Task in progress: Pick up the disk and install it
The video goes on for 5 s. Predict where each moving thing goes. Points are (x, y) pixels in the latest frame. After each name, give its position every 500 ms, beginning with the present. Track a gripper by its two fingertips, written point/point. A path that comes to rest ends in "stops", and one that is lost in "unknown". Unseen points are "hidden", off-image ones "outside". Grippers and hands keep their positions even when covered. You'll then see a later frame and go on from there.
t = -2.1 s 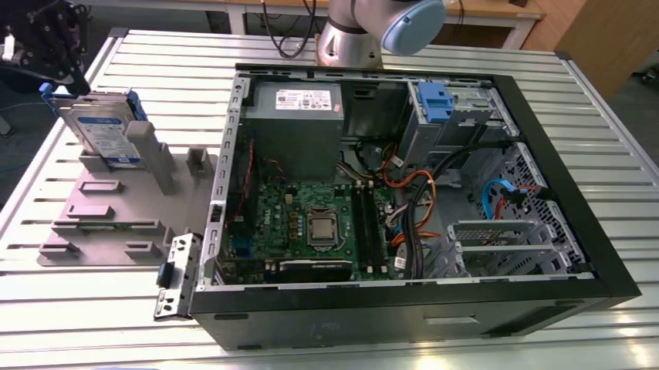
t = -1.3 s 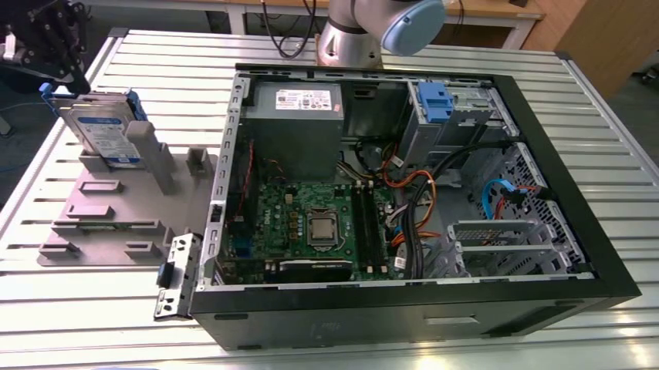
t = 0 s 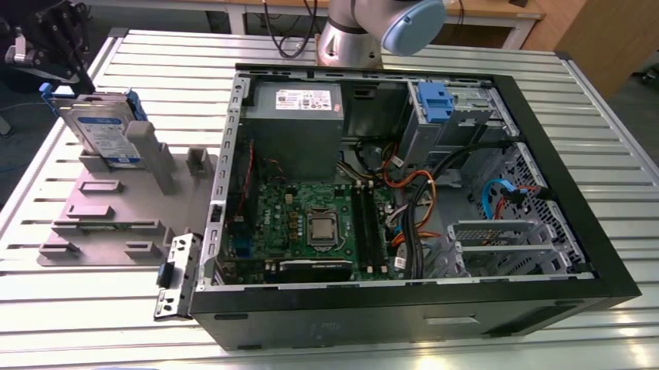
black robot gripper: (83, 94)/(91, 90) (83, 94)/(91, 90) (83, 94)/(91, 90) (83, 94)/(91, 90) (83, 94)/(91, 90) (82, 96)/(93, 87) (81, 100)/(95, 83) (80, 102)/(96, 81) (82, 103)/(97, 82) (83, 105)/(99, 84) (85, 107)/(100, 87)

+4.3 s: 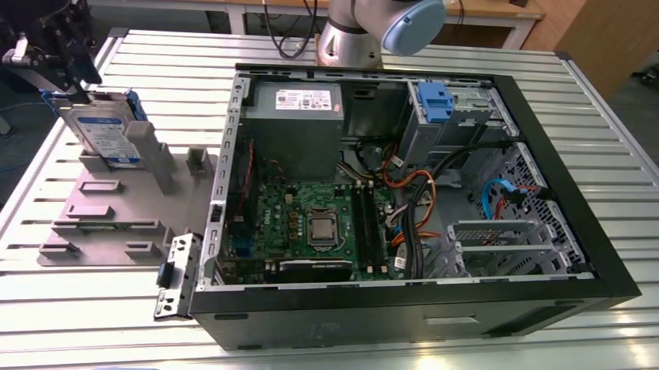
black robot gripper: (82, 104)/(98, 83) (84, 106)/(100, 86) (87, 109)/(101, 89) (89, 111)/(103, 92) (91, 113)/(104, 95) stops

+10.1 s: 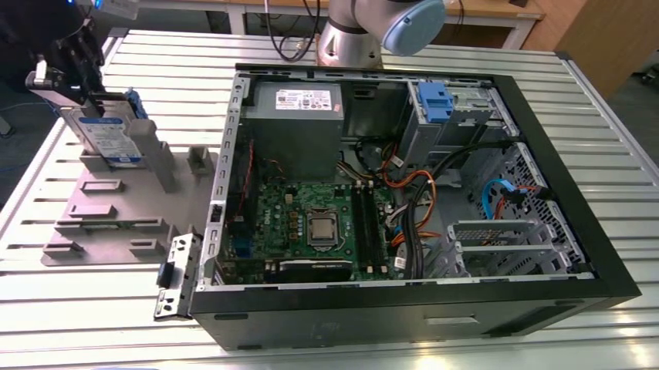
hard disk in blue caddy: (106, 128) (105, 126) (104, 124) (104, 124) (104, 124) (102, 122) (101, 119) (99, 117) (97, 113) stops
black robot gripper: (95, 116)/(102, 105) (94, 114)/(101, 103) (92, 112)/(99, 101) (92, 112)/(99, 101) (92, 112)/(99, 101) (90, 109)/(97, 97) (88, 106)/(95, 94) (86, 102)/(93, 91) (82, 97)/(89, 86) stops

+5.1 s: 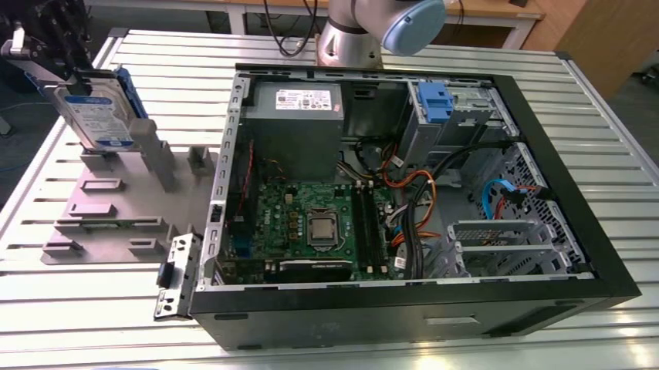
hard disk in blue caddy: (96, 111) (95, 109) (93, 105) (91, 102) (89, 99) (88, 97) (88, 96) stops
black robot gripper: (80, 95)/(88, 83) (79, 93)/(86, 81) (76, 87)/(83, 76) (73, 83)/(81, 72) (71, 80)/(79, 68) (70, 77)/(78, 66) (69, 76)/(77, 65) stops

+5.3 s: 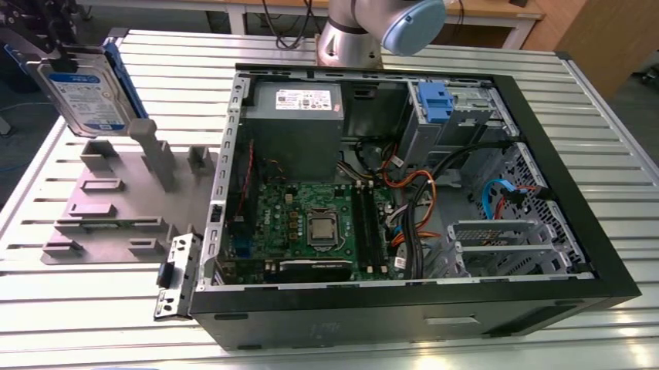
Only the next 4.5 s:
hard disk in blue caddy: (87, 90) (85, 88) (83, 85) (82, 83) (82, 81) (81, 79) (80, 77) (79, 75) stops
black robot gripper: (66, 71)/(74, 60) (64, 68)/(72, 57) (62, 65)/(70, 53) (60, 62)/(68, 51) (59, 60)/(67, 48) (57, 57)/(65, 46) (55, 54)/(63, 43) (53, 52)/(62, 41) (52, 49)/(60, 38) (50, 47)/(59, 35)

